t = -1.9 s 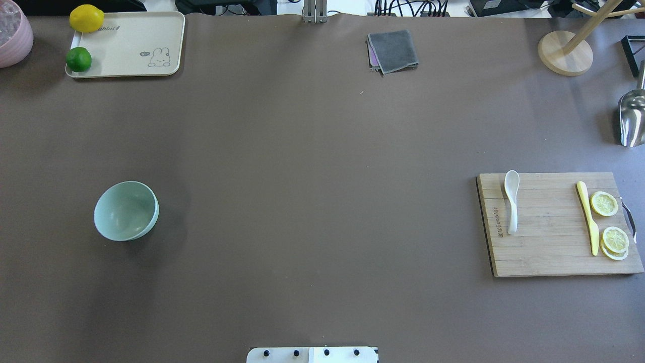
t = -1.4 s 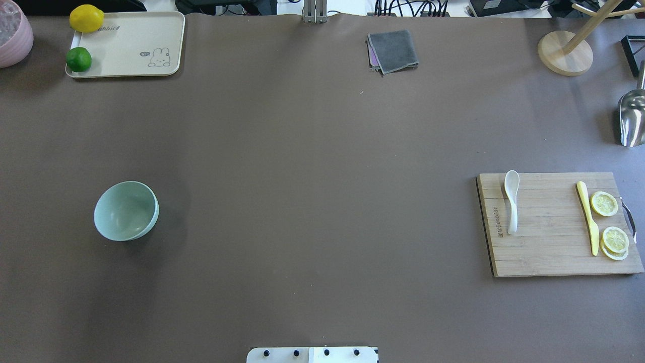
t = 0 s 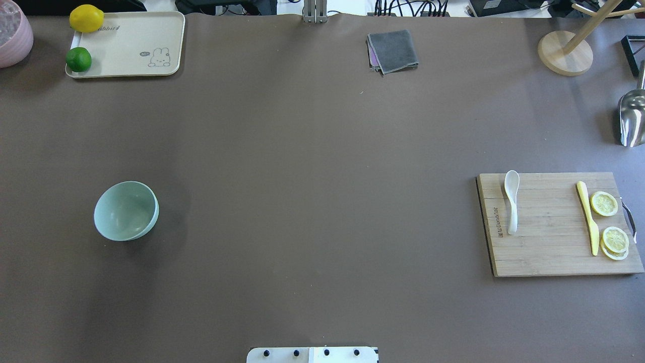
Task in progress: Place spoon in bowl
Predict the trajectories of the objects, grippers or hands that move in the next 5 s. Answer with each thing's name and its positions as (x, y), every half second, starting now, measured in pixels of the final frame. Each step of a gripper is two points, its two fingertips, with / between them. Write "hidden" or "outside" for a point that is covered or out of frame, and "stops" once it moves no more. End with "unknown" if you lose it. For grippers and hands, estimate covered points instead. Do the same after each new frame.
light green bowl: (126, 211) (126, 211) (126, 211) (126, 211) (126, 211) (126, 211) (126, 211) (126, 211) (136, 207) (152, 201) (244, 195)
robot's left gripper: outside outside outside outside outside outside/(33, 190) (65, 206)/(98, 209) (87, 212)/(115, 215) (103, 213)/(110, 214) (129, 204)/(131, 204) (219, 200)/(220, 200)
robot's right gripper: outside outside outside outside outside outside (644, 174)/outside (637, 183)/outside (635, 186)/outside (619, 188)/outside (583, 193)/(612, 189)

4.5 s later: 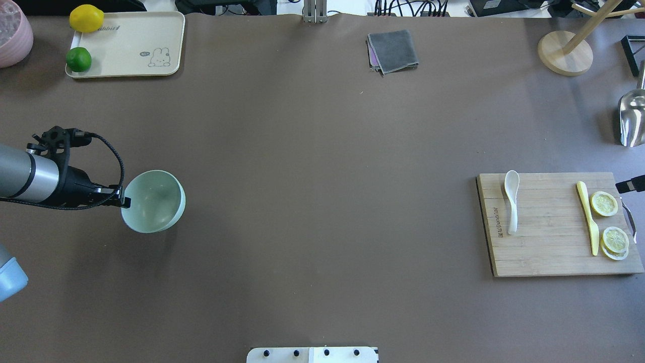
light green bowl: (153, 201) (247, 196) (311, 212) stops
white spoon: (512, 199) (512, 199) (512, 199) (512, 199) (512, 199) (512, 199) (512, 199) (507, 199) (504, 196) (481, 185) (410, 190)
robot's left gripper: (132, 203)/(134, 203) (223, 201)/(225, 200) (281, 216)/(283, 215) (288, 215)/(290, 215) (288, 214)/(290, 213) (283, 213)/(294, 212) (267, 212)/(305, 208) (267, 212)/(305, 207) (267, 211)/(305, 206) (261, 206)/(300, 201) (209, 188)/(249, 187)
robot's right gripper: (617, 188)/(644, 179) (581, 194)/(610, 189) (533, 204)/(565, 202) (506, 209)/(538, 210) (501, 203)/(532, 205) (498, 201)/(528, 202) (499, 203)/(525, 205) (503, 206)/(512, 207) (501, 205)/(504, 205) (481, 192)/(484, 193) (409, 190)/(411, 190)

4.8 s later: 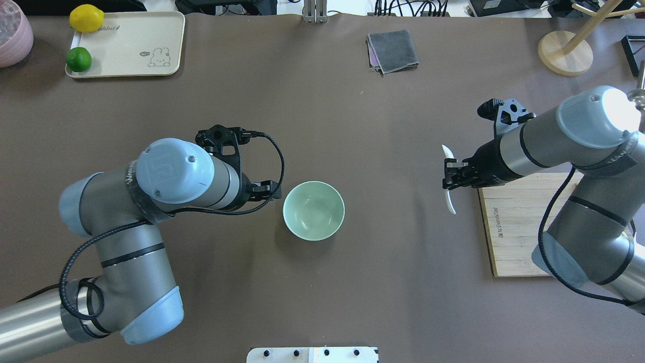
white spoon: (448, 177) (354, 208) (335, 215) (324, 219) (315, 223) stops
robot's left gripper: (233, 198)/(272, 195) (169, 173)/(209, 176) (123, 154)/(162, 160) (121, 153)/(161, 159) (121, 151)/(161, 157) (57, 146)/(96, 156) outside outside outside outside outside
robot's right gripper: (444, 185)/(446, 186) (352, 212)/(355, 212) (307, 241)/(310, 241) (308, 232)/(314, 233) (311, 213)/(344, 218) (437, 160)/(472, 162) (574, 141)/(606, 135) outside outside outside outside

